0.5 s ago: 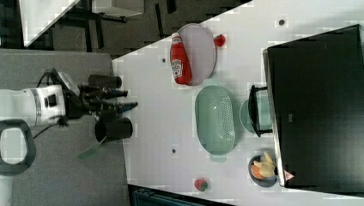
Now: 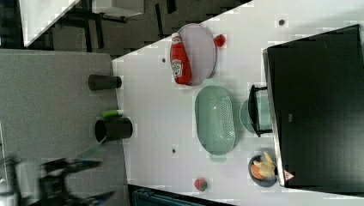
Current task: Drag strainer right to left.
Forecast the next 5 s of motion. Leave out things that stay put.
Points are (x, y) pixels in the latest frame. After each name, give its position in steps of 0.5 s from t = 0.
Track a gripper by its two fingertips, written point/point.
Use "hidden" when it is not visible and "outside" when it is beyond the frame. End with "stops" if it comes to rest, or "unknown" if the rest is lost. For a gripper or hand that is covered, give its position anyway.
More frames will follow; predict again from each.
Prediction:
green oval strainer: (216, 120) (216, 120) (216, 120) (215, 121) (213, 122) (209, 122) (196, 123) (184, 123) (174, 123) (165, 124) (159, 125)
black robot gripper: (102, 163)/(115, 192) (145, 147)/(154, 173) (188, 130)/(194, 154) (213, 120)/(216, 143) (214, 120)/(217, 142) (212, 119)/(214, 141) (197, 119)/(198, 140) (183, 118)/(184, 137) (172, 118)/(173, 137) (164, 122)/(165, 142) (158, 123)/(159, 142)

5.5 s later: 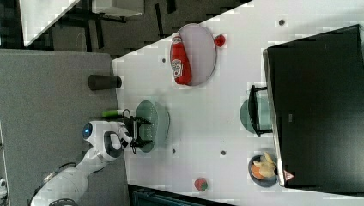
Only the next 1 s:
black robot gripper: (152, 124)/(152, 142) (144, 123)/(146, 142) (115, 109)/(121, 129)

